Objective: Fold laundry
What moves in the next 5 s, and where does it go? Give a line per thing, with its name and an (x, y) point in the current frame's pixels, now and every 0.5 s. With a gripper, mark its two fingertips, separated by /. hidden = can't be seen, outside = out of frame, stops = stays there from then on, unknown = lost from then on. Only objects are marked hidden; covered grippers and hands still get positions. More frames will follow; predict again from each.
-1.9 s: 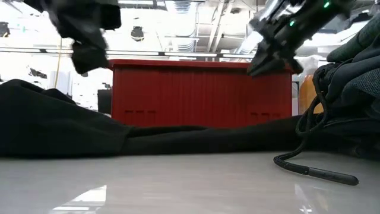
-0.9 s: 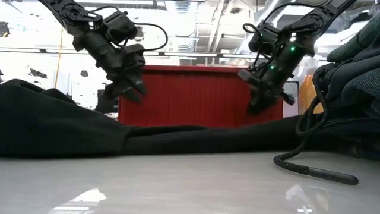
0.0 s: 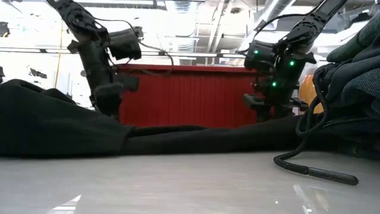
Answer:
black garment: (160, 131) (163, 125) (166, 119) (169, 113) (167, 121) (164, 129) (162, 129) (160, 128) (160, 128) (160, 127) (155, 123)
left gripper: (114, 129)/(108, 130) (114, 110)/(109, 111) (115, 90)/(110, 91) (115, 71)/(111, 71) (94, 95)/(88, 95) (72, 119)/(65, 119) (63, 111)/(57, 112) (58, 95)/(53, 97) (104, 109)/(96, 110) (113, 120)/(106, 121) outside
right gripper: (261, 130)/(276, 131) (267, 112)/(278, 114) (273, 95)/(281, 97) (279, 78)/(283, 81) (298, 95)/(303, 98) (317, 112)/(323, 114) (296, 96)/(304, 99) (265, 71)/(277, 76) (251, 90)/(260, 97) (251, 91)/(260, 100) (253, 91)/(262, 101)

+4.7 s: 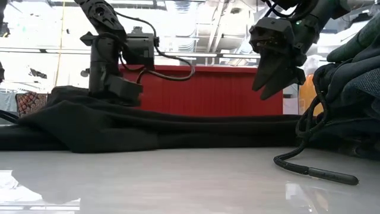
black garment: (159, 126) (152, 122) (145, 118) (137, 112) (151, 126) (157, 128) (159, 128) (160, 128) (161, 128) (170, 125) (194, 118)
left gripper: (113, 125)/(107, 125) outside outside outside outside outside outside (37, 77)/(31, 76) (90, 84)/(85, 87) (127, 85)/(122, 92) (157, 90)/(151, 100)
right gripper: (253, 90)/(262, 100) (254, 92)/(263, 101) (254, 94)/(264, 103) (256, 97)/(265, 105) (265, 113)/(276, 117) (280, 126)/(289, 128) (313, 114)/(322, 117) (338, 113)/(347, 116) (341, 122)/(347, 124) (327, 88)/(332, 90) (315, 31)/(321, 33)

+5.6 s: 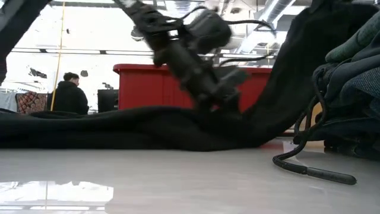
black garment: (223, 113) (251, 110) (245, 110) (212, 106) (193, 108) (193, 118) (193, 125) (192, 125) (184, 127) (187, 124) (183, 115)
left gripper: (237, 128)/(230, 131) (310, 103)/(304, 108) (205, 26)/(201, 30) outside outside outside outside (176, 20)/(170, 35) (123, 128)/(116, 129) (123, 128)/(116, 130) (118, 132)/(111, 133)
right gripper: (315, 7)/(321, 9) outside outside outside (175, 15)/(181, 19) outside outside (286, 91)/(296, 88) (273, 108)/(296, 125) (262, 102)/(281, 122) (257, 83)/(267, 93)

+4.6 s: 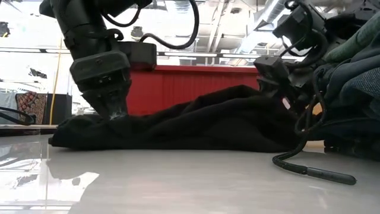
black garment: (187, 123) (187, 114) (210, 106) (220, 103) (234, 99) (218, 98) (198, 97) (224, 98) (249, 100) (249, 100) (254, 99)
left gripper: (123, 128)/(116, 130) (121, 130)/(115, 131) (157, 101)/(151, 105) (207, 73)/(200, 83) (231, 112)/(225, 116) (213, 99)/(207, 103) (188, 89)/(183, 93) (228, 98)/(223, 105) (247, 95)/(240, 108) (187, 85)/(184, 97) (203, 94)/(199, 103)
right gripper: (260, 101)/(279, 122) (259, 78)/(268, 88) (269, 52)/(278, 62) (274, 43)/(282, 54) (266, 32)/(275, 41) (251, 31)/(260, 40) (251, 26)/(261, 35) (270, 20)/(281, 27) (289, 9)/(301, 15) stops

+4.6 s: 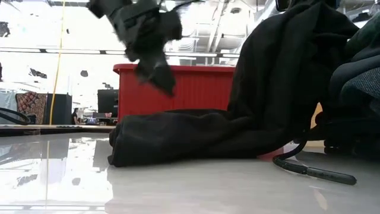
black garment: (249, 100) (256, 99) (262, 97) (267, 96) (267, 96) (266, 96) (259, 98) (248, 103) (227, 106) (217, 104) (217, 103)
black drawstring: (305, 141) (305, 142) (304, 143) (304, 143) (303, 143) (302, 143) (299, 143) (296, 141) (291, 141) (285, 141) (283, 141)
left gripper: (175, 86)/(173, 97) (210, 96)/(206, 105) (244, 106)/(239, 113) (261, 106)/(255, 111) (209, 66)/(206, 71) (163, 69)/(160, 73) (134, 97)/(131, 102) (139, 127)/(134, 133) (147, 135)/(140, 141) (145, 126)/(139, 132) (160, 94)/(154, 104)
right gripper: (291, 9)/(303, 15) (292, 7)/(304, 13) (293, 6)/(305, 12) (293, 6)/(305, 12) (291, 10)/(303, 15) (288, 11)/(300, 17) (280, 16)/(292, 22) (254, 31)/(265, 35) (197, 48)/(207, 53) (185, 31)/(205, 37) (204, 21)/(223, 30)

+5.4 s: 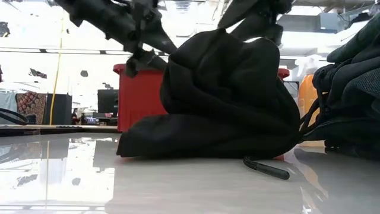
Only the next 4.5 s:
black garment: (217, 103) (215, 107) (217, 107) (217, 103) (216, 106) (199, 118) (168, 117) stops
black drawstring: (283, 141) (284, 142) (290, 143) (295, 143) (295, 143) (291, 142) (280, 138) stops
left gripper: (179, 54)/(175, 71) (198, 76)/(189, 90) (190, 95)/(181, 104) (215, 49)/(207, 66) (213, 25)/(201, 46) (167, 91)/(140, 97) (137, 71)/(113, 83) (115, 46)/(92, 72) (94, 84)/(75, 115) (95, 104)/(88, 140)
right gripper: (217, 28)/(226, 40) (201, 50)/(214, 58) (208, 52)/(220, 59) (208, 12)/(214, 9) (251, 6)/(263, 10) (244, 22)/(244, 30) (229, 23)/(235, 40) (206, 45)/(222, 71) (198, 75)/(217, 106) (196, 89)/(217, 128)

